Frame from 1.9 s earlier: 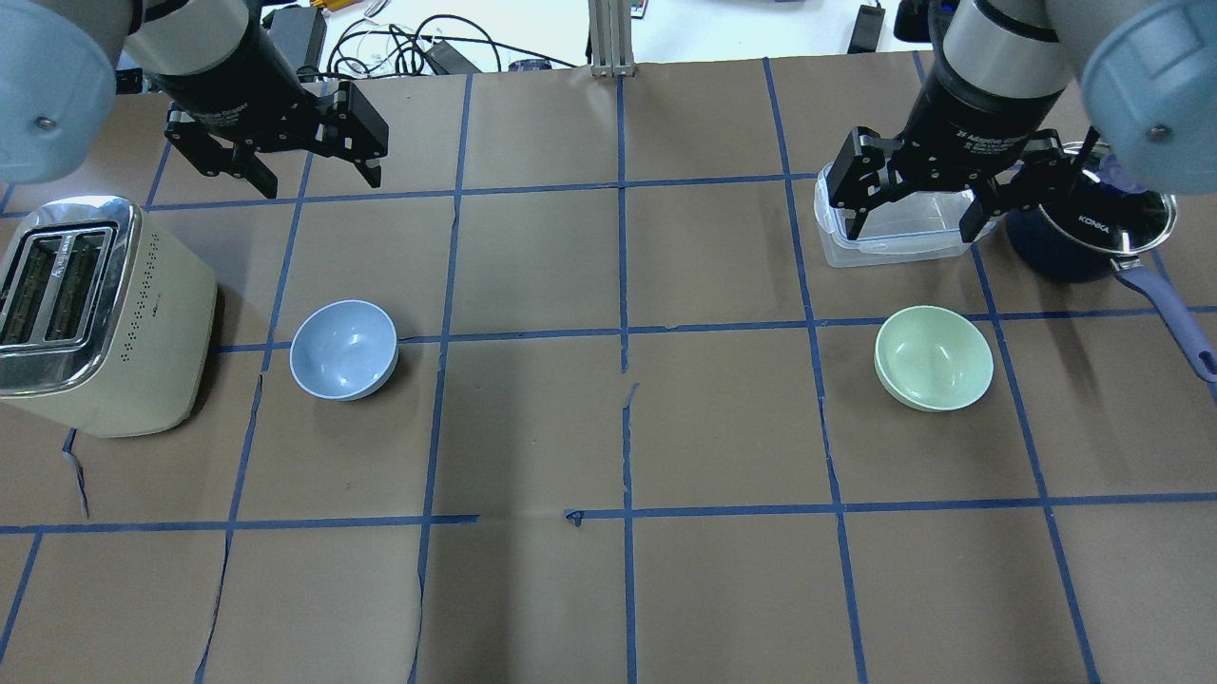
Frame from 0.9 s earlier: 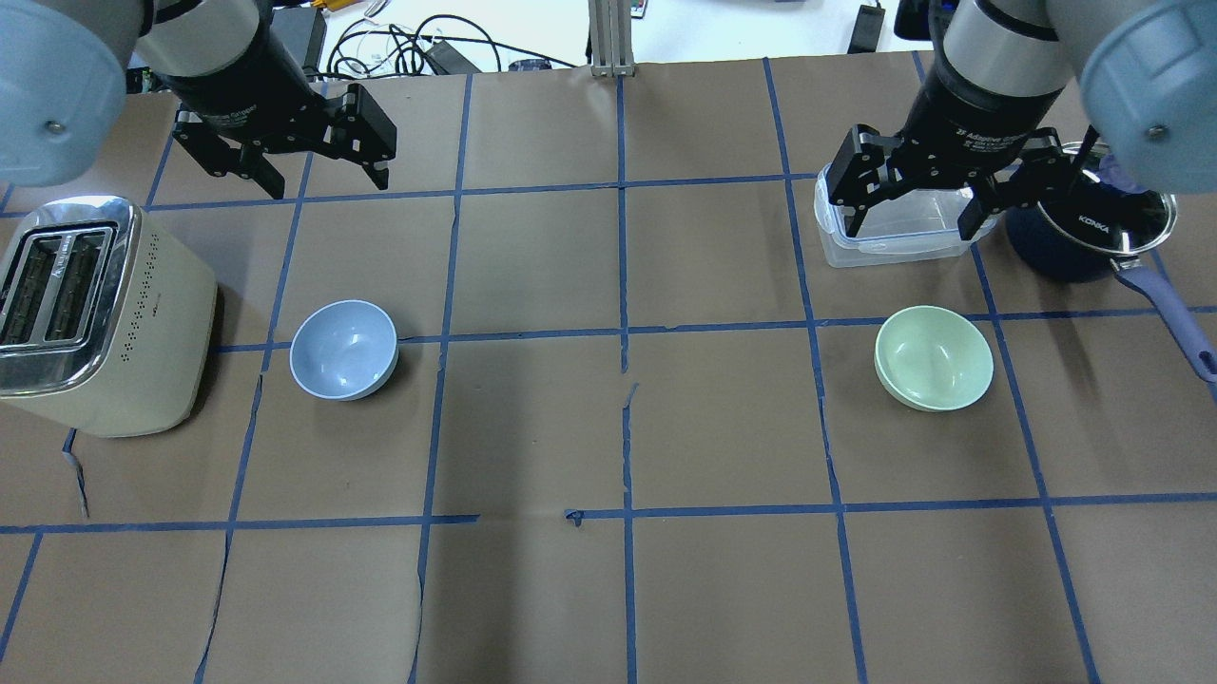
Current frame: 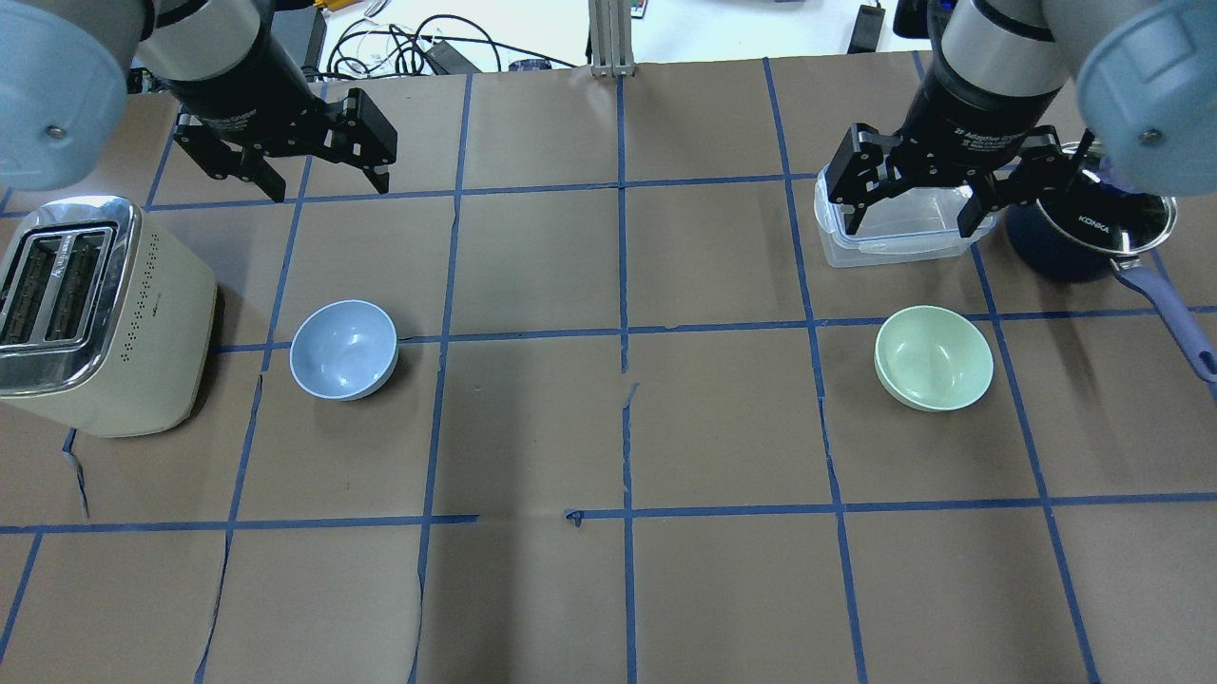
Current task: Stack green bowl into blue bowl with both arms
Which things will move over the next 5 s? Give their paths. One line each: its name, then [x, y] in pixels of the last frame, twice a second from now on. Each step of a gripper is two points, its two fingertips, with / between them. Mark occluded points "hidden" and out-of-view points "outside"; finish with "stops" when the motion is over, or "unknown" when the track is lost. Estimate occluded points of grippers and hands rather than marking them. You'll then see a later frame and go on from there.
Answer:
blue bowl: [344, 350] [344, 350] [344, 350] [344, 350] [344, 350] [344, 350] [345, 360] [377, 342] [454, 297] [539, 279] [597, 287]
green bowl: [934, 357] [934, 357] [934, 357] [934, 357] [934, 357] [934, 357] [934, 357] [934, 357] [940, 357] [964, 336] [997, 296]
robot's left gripper: [282, 196]/[378, 187] [282, 198]/[377, 190] [279, 201]/[374, 193] [244, 254]/[329, 250] [242, 320]/[314, 317] [254, 355]/[317, 352] [286, 372]/[320, 369] [320, 367]/[323, 366] [420, 304]/[423, 303] [518, 294]/[521, 292] [581, 300]/[585, 298]
robot's right gripper: [853, 225]/[956, 228] [852, 226]/[956, 229] [851, 227]/[955, 230] [854, 233]/[954, 236] [877, 259]/[969, 256] [863, 303]/[944, 298] [861, 338]/[937, 334] [857, 353]/[929, 350] [873, 358]/[909, 356] [928, 334]/[931, 334] [937, 295]/[941, 295]

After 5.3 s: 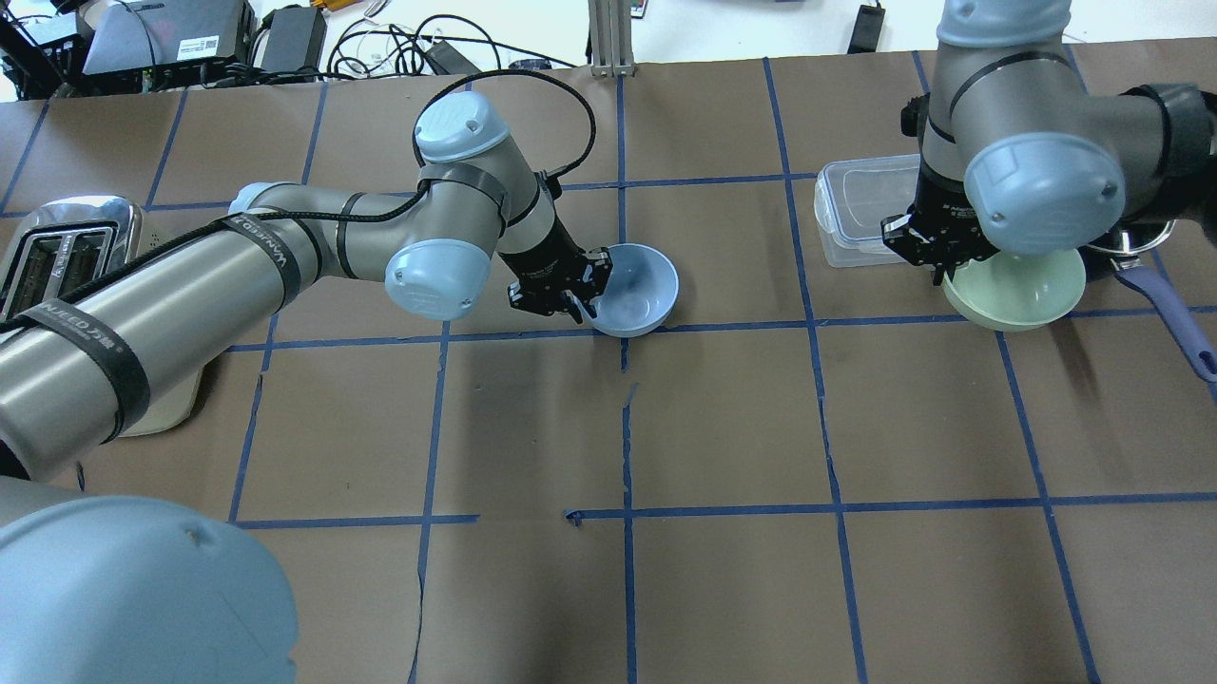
green bowl: [1014, 276] [930, 276] [846, 277] [739, 266] [686, 264] [638, 261] [627, 283] stops
robot's left gripper: [588, 309]/[595, 306] [540, 281]/[578, 269] [434, 239]/[489, 233] [335, 226]/[409, 225] [289, 242]/[379, 241] stops
robot's right gripper: [939, 277]/[943, 277] [902, 277]/[906, 277] [793, 261]/[796, 262] [691, 243]/[694, 245] [637, 238]/[639, 240] [604, 232]/[606, 233] [597, 234]/[603, 239] [599, 219]/[629, 243] [644, 170]/[706, 202] [712, 149]/[796, 158] [801, 173]/[897, 175]

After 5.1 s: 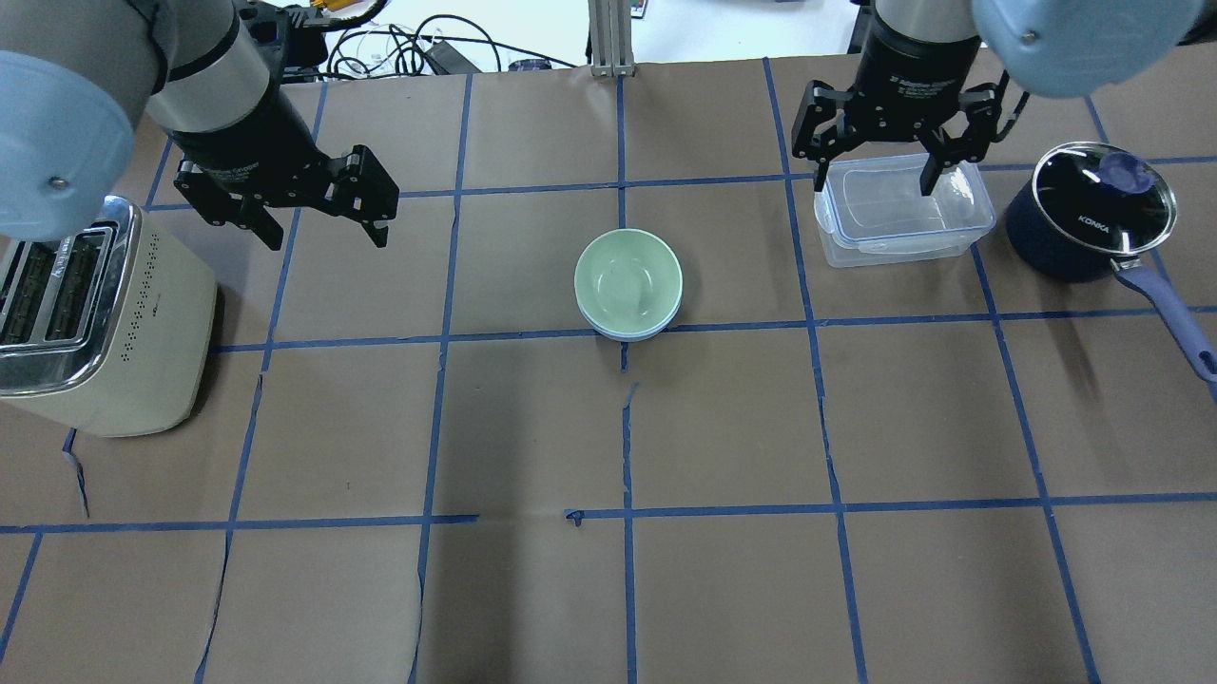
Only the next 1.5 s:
robot's right gripper: [821, 184]/[918, 188] [851, 216]/[952, 226] [848, 226]/[950, 238] [852, 236]/[957, 248]

